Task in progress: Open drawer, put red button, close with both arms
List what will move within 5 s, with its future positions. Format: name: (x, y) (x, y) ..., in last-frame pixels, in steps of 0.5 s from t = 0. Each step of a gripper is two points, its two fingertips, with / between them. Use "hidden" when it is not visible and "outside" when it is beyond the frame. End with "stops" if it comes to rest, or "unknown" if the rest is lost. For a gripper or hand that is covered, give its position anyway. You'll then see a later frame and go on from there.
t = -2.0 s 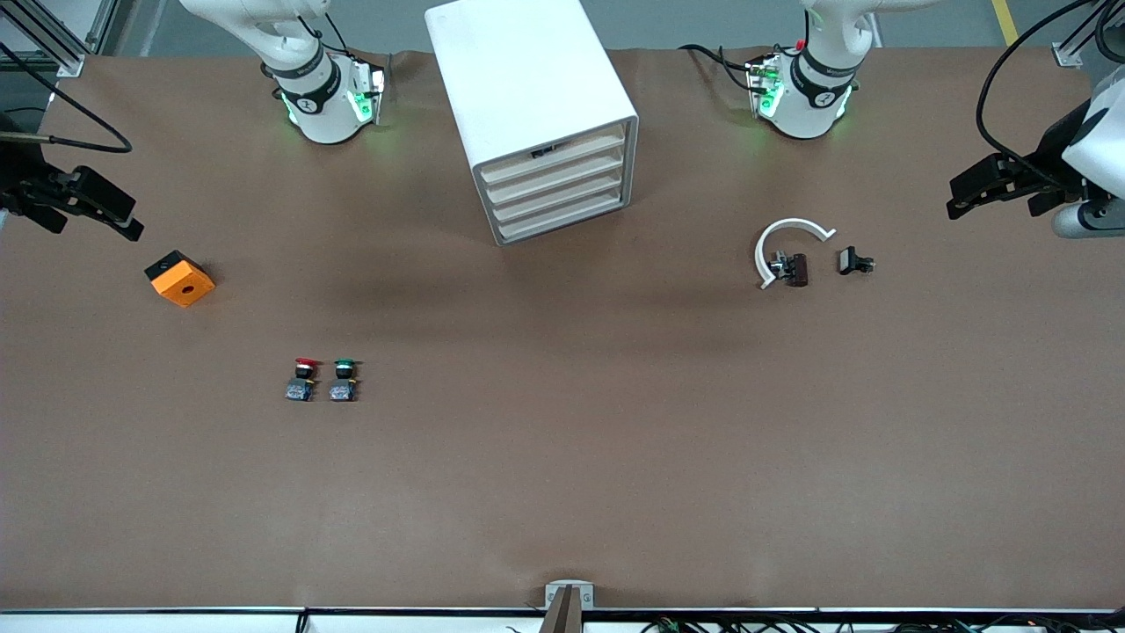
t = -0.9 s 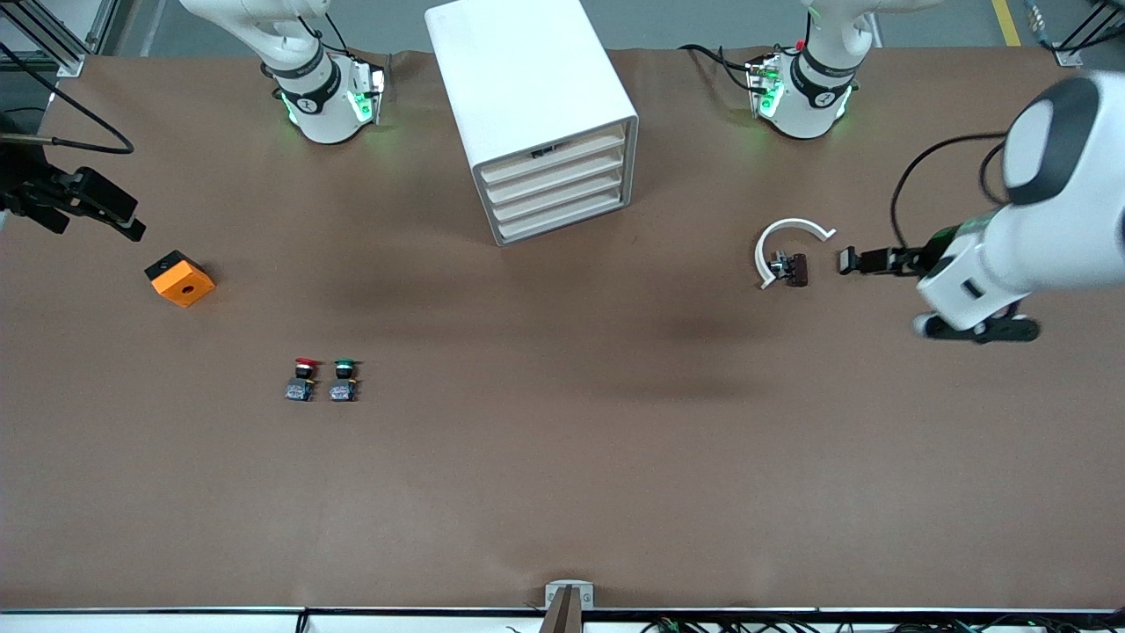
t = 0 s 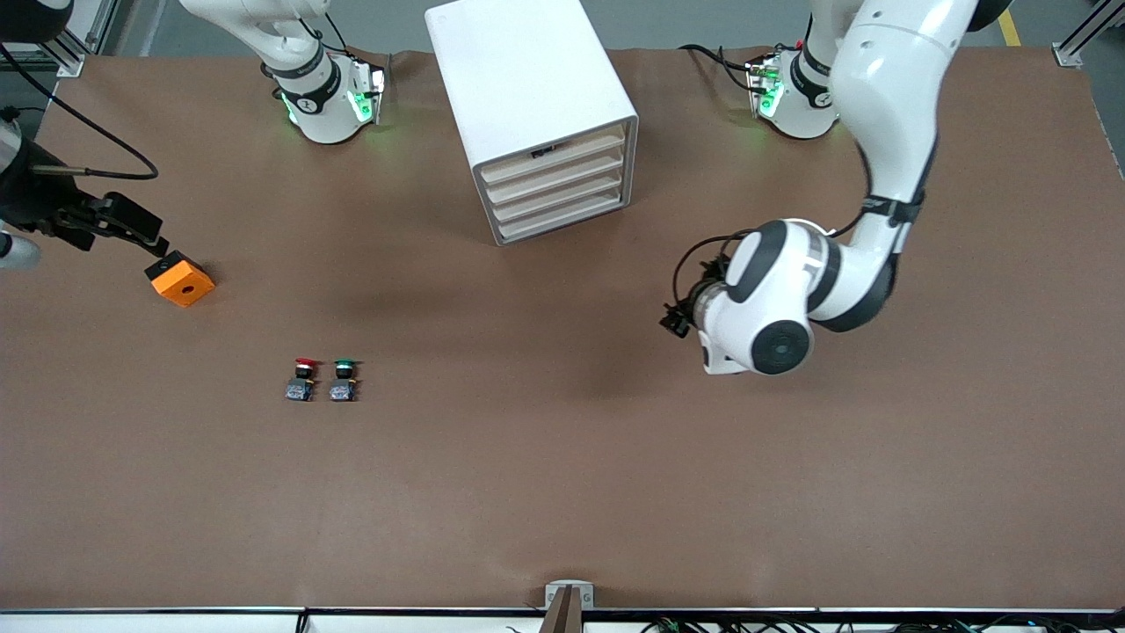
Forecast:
red push button: (302, 380) (302, 380) (302, 380) (302, 380) (302, 380) (301, 380) (300, 380) (286, 373) (282, 326) (346, 282) (448, 256)
white cabinet drawer: (541, 127) (541, 127) (541, 127) (541, 127) (541, 127) (547, 144) (559, 182) (569, 211) stops
robot's left gripper: (668, 305)/(700, 266) (628, 287)/(637, 243) (580, 245)/(581, 205) (572, 215)/(572, 185) (561, 179)/(560, 165) (568, 188)/(568, 183) (584, 227)/(583, 222) (589, 270)/(589, 256) (613, 320)/(612, 278) (716, 348)/(721, 290) (830, 316)/(866, 264)
robot's right gripper: (96, 245)/(165, 251) (155, 252)/(222, 254) (198, 316)/(258, 318) (236, 353)/(288, 355) (263, 378)/(310, 377) (270, 384)/(315, 384) (283, 388)/(310, 388) (279, 385)/(299, 384) (260, 343)/(284, 344) (332, 268)/(357, 276) (465, 200)/(484, 216)

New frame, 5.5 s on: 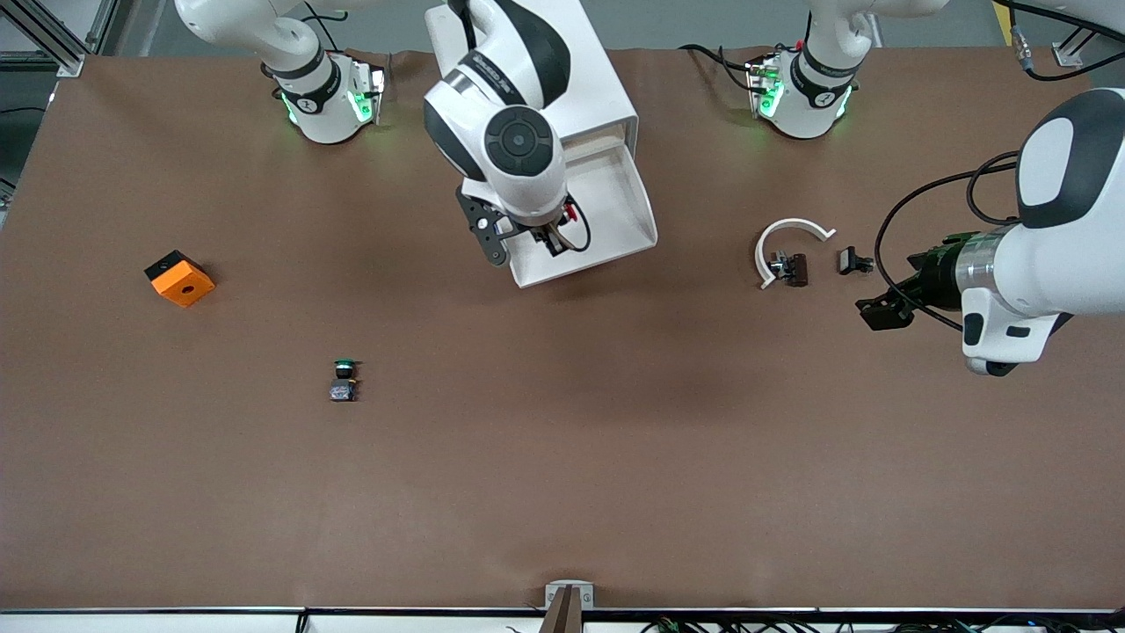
red push button: (557, 229) (574, 234) (579, 236) (577, 232) (571, 220) (564, 207) (561, 200) hidden hidden hidden hidden
white cabinet drawer: (569, 213) (569, 213) (569, 213) (568, 209) (565, 199) (562, 190) (555, 166) (541, 127) stops
robot's left gripper: (863, 307)/(910, 265) (834, 316)/(883, 281) (730, 319)/(782, 299) (667, 315)/(716, 303) (610, 303)/(654, 289) (582, 276)/(625, 259) (549, 230)/(592, 216) (537, 207)/(580, 194) (531, 216)/(574, 202) (618, 327)/(657, 300) (747, 312)/(791, 279)
robot's right gripper: (537, 215)/(548, 235) (556, 217)/(566, 237) (557, 214)/(571, 241) (544, 205)/(567, 251) (476, 194)/(511, 239) (370, 196)/(421, 229) (255, 208)/(312, 223) (161, 244)/(221, 248) (141, 241)/(204, 243) (108, 199)/(176, 202) (97, 192)/(166, 194)

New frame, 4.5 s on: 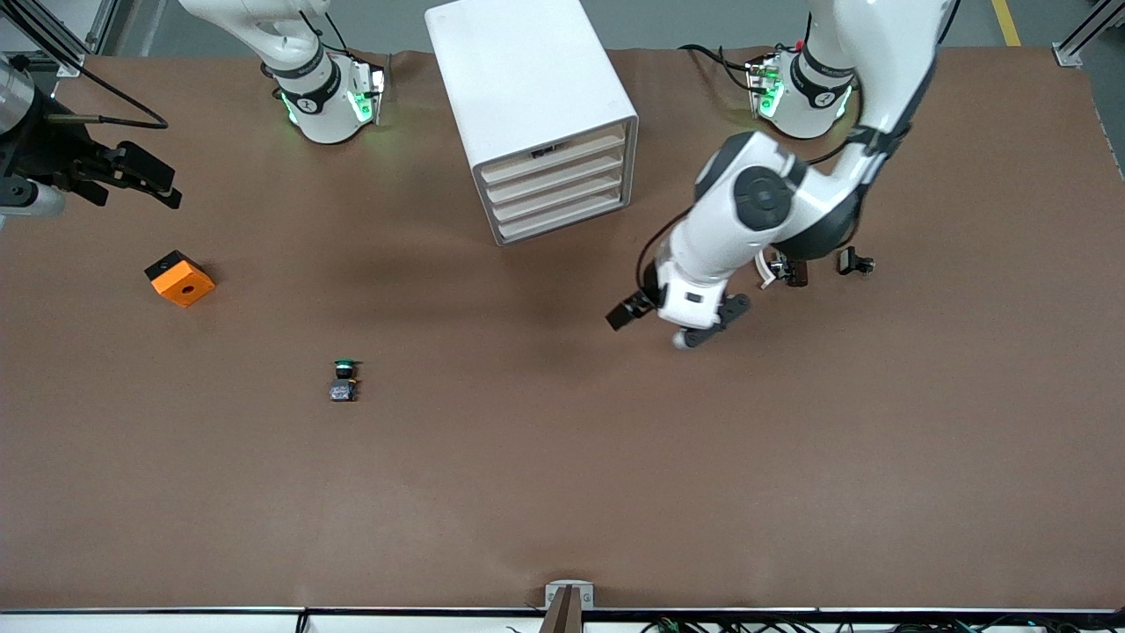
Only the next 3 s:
robot's left gripper: (614, 324)/(653, 298) (741, 313)/(784, 280) (861, 289)/(917, 261) (954, 235)/(1023, 219) (967, 203)/(1039, 191) (955, 191)/(1028, 181) (955, 191)/(1029, 181)
robot's right gripper: (109, 200)/(177, 202) (98, 192)/(167, 194) (98, 189)/(167, 192) (99, 189)/(168, 191) (98, 189)/(167, 191) (66, 183)/(135, 190) (67, 183)/(136, 190)

